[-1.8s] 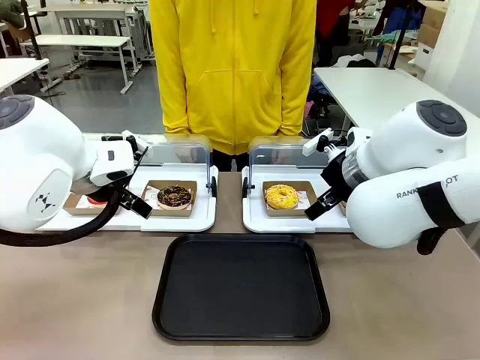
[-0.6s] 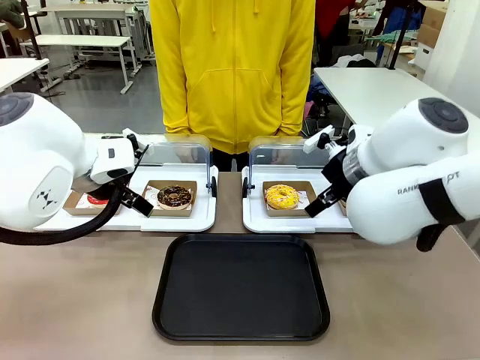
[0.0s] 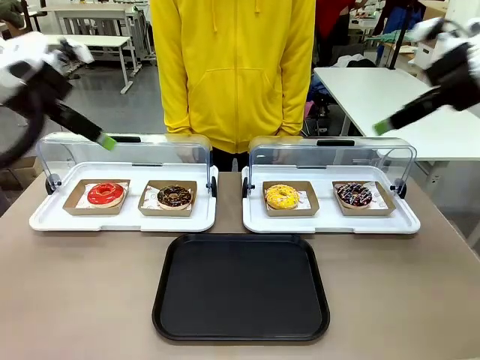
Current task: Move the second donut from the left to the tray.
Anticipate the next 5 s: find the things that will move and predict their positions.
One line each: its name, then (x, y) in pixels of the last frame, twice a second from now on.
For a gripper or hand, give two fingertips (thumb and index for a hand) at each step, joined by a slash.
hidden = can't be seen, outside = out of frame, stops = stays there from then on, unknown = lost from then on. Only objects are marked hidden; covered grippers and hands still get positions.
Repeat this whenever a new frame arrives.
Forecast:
left gripper: (115, 143)/(111, 148) (41, 129)/(35, 137) (33, 129)/(21, 143) (27, 130)/(10, 148) (25, 132)/(9, 150) (18, 131)/(4, 150) (9, 132)/(0, 152) stops
right gripper: (374, 127)/(377, 133) (467, 130)/(469, 139) (471, 133)/(473, 141) (476, 135)/(477, 144) stops

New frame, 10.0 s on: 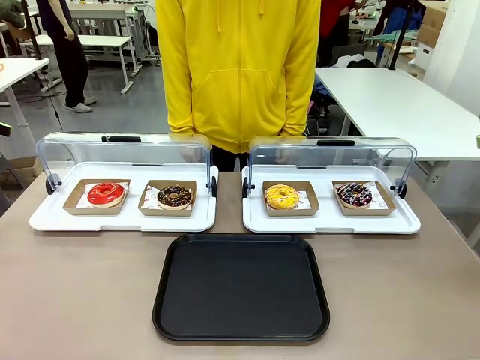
hand on the left: (194, 157)/(190, 164) (195, 157)/(190, 164) (195, 157)/(190, 164) (195, 157)/(191, 164) (195, 157)/(191, 164) (195, 157)/(191, 164) (195, 157)/(191, 164) (187, 142)/(185, 152) (174, 117)/(177, 133) (171, 115)/(175, 133) (171, 118)/(176, 138)
hand on the right: (279, 157)/(283, 164) (279, 157)/(283, 164) (280, 157)/(283, 164) (280, 157)/(283, 164) (280, 157)/(283, 164) (280, 157)/(283, 164) (280, 157)/(284, 164) (279, 157)/(283, 164) (276, 157)/(280, 164) (268, 156)/(271, 164) (259, 156)/(261, 164)

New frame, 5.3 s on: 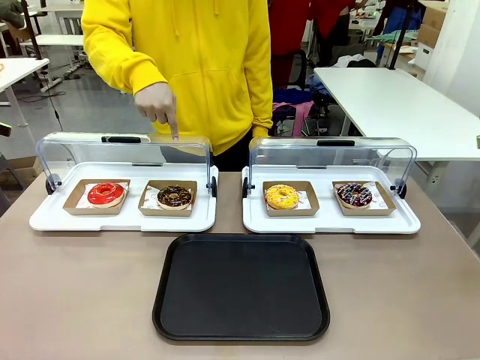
left gripper: (11, 133)/(0, 152) (20, 127)/(5, 148) (30, 121)/(10, 145) (89, 130)/(69, 157) (126, 162)/(110, 193) (144, 184)/(130, 215) (148, 188)/(136, 217) (150, 189)/(139, 218) (151, 192)/(141, 219) (153, 195)/(144, 220) (154, 199)/(148, 219)
hand on the right: (253, 155)/(255, 164) (267, 156)/(270, 164) (281, 157)/(284, 164) (290, 157)/(294, 165) (288, 157)/(291, 165) stops

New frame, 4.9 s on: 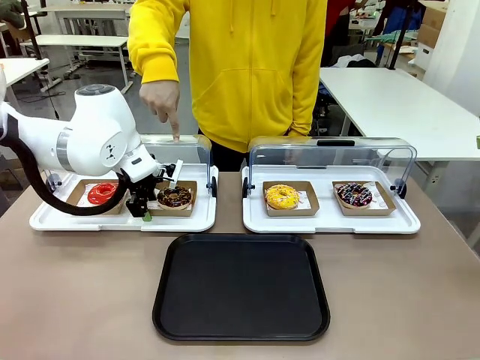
chocolate sprinkle donut in paper box: (169, 198) (173, 196) (171, 195) (172, 194) (171, 181) (168, 176) (163, 184) (182, 197) (214, 230) (226, 255) (232, 273)
left gripper: (155, 199)/(148, 220) (153, 201)/(150, 214) (152, 200)/(149, 213) (153, 199)/(150, 212) (151, 188)/(149, 201) (148, 185)/(145, 198) (141, 195)/(139, 209) (158, 209)/(157, 225) (189, 243)/(188, 261) (200, 268)/(199, 285) (206, 284)/(204, 302)
hand on the left: (172, 119)/(177, 141) (172, 119)/(177, 141) (172, 119)/(177, 141) (190, 126)/(190, 140) (199, 145)/(196, 154) (200, 156)/(197, 164) (200, 156)/(197, 164) (197, 155)/(192, 162) (194, 155)/(189, 162) (197, 155)/(193, 162) (201, 155)/(197, 163)

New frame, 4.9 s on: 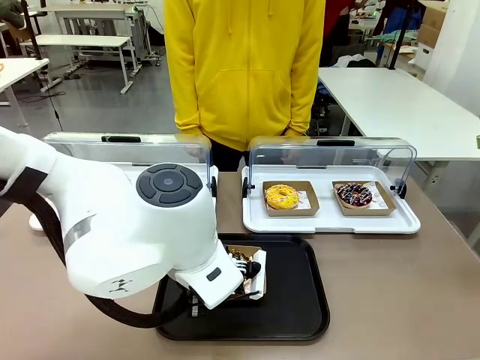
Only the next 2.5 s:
left gripper: (205, 284)/(204, 301) (207, 283)/(205, 302) (209, 271)/(206, 307) (205, 263)/(203, 304) stops

